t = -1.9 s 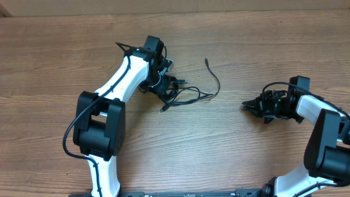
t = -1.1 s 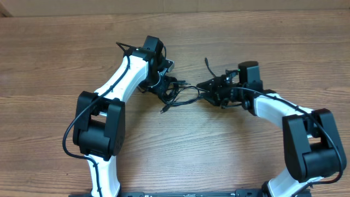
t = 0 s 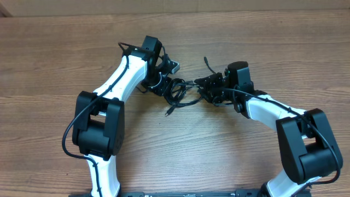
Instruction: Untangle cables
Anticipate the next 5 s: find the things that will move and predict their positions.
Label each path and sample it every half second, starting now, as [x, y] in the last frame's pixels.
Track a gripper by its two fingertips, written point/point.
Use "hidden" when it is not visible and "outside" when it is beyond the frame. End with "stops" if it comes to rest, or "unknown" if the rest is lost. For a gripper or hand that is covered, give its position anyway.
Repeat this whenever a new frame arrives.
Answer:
tangled black cables: [184, 92] [184, 91] [184, 89] [190, 92] [193, 96] [194, 97] [194, 97] [193, 97] [196, 98] [197, 99] [199, 98]
robot's left gripper: [168, 93]/[168, 93] [165, 92]/[165, 92] [164, 91]/[164, 91] [164, 91]/[164, 91] [161, 91]/[161, 91] [159, 91]/[160, 91] [159, 90]/[159, 90] [166, 93]/[166, 93] [172, 94]/[172, 94] [171, 94]/[172, 94] [155, 87]/[172, 95]
robot's right gripper: [196, 83]/[198, 89] [199, 87]/[199, 87] [214, 83]/[214, 83] [236, 80]/[236, 80] [238, 90]/[238, 90] [247, 104]/[251, 111] [251, 107]/[255, 113] [222, 91]/[230, 96] [224, 91]/[244, 105] [236, 100]/[258, 115] [244, 87]/[268, 101]

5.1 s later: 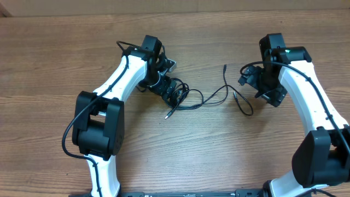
tangled black cables: [199, 97] [195, 98] [191, 98] [189, 97] [189, 97] [189, 97] [189, 97] [189, 97] [189, 95] [192, 95] [192, 93]
robot's left gripper: [155, 87]/[172, 95] [154, 88]/[174, 92] [159, 80]/[174, 81] [154, 91]/[174, 96] [148, 88]/[172, 87] [154, 91]/[172, 90] [156, 95]/[169, 93] [155, 93]/[166, 91] [152, 92]/[165, 90] stops
robot's right gripper: [244, 86]/[267, 101] [219, 94]/[241, 106] [211, 100]/[231, 113] [209, 99]/[229, 112] [210, 98]/[228, 110] [208, 97]/[227, 109] [208, 96]/[227, 109] [208, 100]/[228, 112] [208, 79]/[229, 89] [249, 90]/[275, 100] [243, 66]/[267, 78]

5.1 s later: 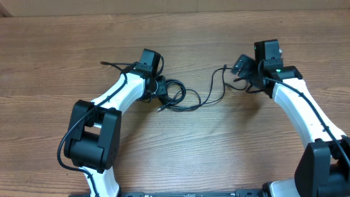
robot's left gripper: [153, 93]/[164, 90] [157, 92]/[162, 91] [160, 92]/[160, 92] [160, 91]/[160, 91] [160, 91]/[160, 91] [156, 92]/[163, 90] [154, 97]/[163, 94] [153, 102]/[164, 99] [153, 105]/[164, 99] [160, 101]/[168, 96] [159, 101]/[167, 96]
robot's right gripper: [234, 68]/[256, 80] [214, 74]/[236, 82] [219, 67]/[242, 77] [204, 54]/[222, 59] [190, 93]/[191, 93] [186, 108]/[186, 108] [193, 109]/[193, 109] [193, 107]/[194, 108] [192, 106]/[194, 107] stops

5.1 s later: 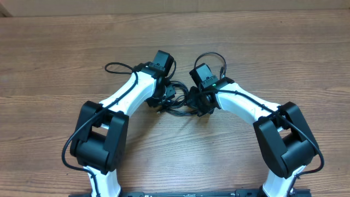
tangled black cables: [190, 91] [187, 88] [183, 85] [180, 82] [177, 88] [174, 93] [171, 99] [171, 97] [171, 97] [172, 97] [173, 98]
robot's left gripper: [159, 101]/[167, 97] [164, 100]/[164, 100] [164, 72]/[164, 72] [142, 51]/[142, 51] [126, 67]/[126, 67] [134, 92]/[134, 92] [138, 91]/[138, 91] [134, 83]/[134, 83] [134, 80]/[134, 80] [134, 81]/[134, 81] [132, 82]/[132, 82]
robot's right gripper: [191, 105]/[194, 106] [190, 104]/[194, 106] [190, 104]/[194, 106] [190, 104]/[194, 106] [193, 105]/[193, 105] [208, 96]/[208, 96] [176, 98]/[183, 98] [168, 102]/[169, 103] [166, 109]/[166, 110] [173, 91]/[173, 91] [202, 80]/[202, 80]

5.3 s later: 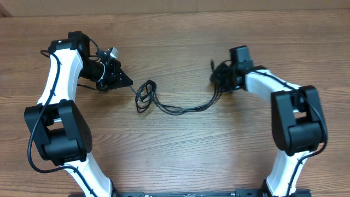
tangled black cables: [174, 99] [180, 100] [186, 102] [192, 104] [192, 104] [194, 105] stops
robot's left gripper: [132, 83]/[132, 83] [131, 83]/[131, 83] [136, 83]/[136, 83] [142, 83]/[142, 83] [146, 83]/[146, 83] [152, 86]/[152, 86] [152, 87]/[152, 87] [154, 89]/[154, 89] [154, 87]/[154, 87] [150, 93]/[157, 91] [145, 90]/[160, 85]
robot's right gripper: [214, 81]/[214, 81] [233, 88]/[233, 88] [237, 92]/[238, 93] [214, 82]/[220, 91] [183, 86]/[190, 92] [172, 88]/[179, 93] [171, 90]/[177, 95] [170, 94]/[173, 95] stops

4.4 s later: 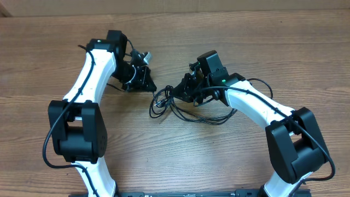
robot's left gripper: [154, 90]/[156, 89] [145, 94]/[160, 89] [148, 94]/[161, 89] [153, 100]/[171, 89] [161, 98]/[175, 85] [159, 96]/[173, 81] [166, 94]/[175, 83] [166, 94]/[173, 86] [163, 94]/[173, 82] [164, 92]/[173, 82] [165, 91]/[173, 81]
robot's right gripper: [172, 95]/[172, 95] [171, 93]/[171, 93] [176, 88]/[176, 89] [178, 87]/[178, 87] stops

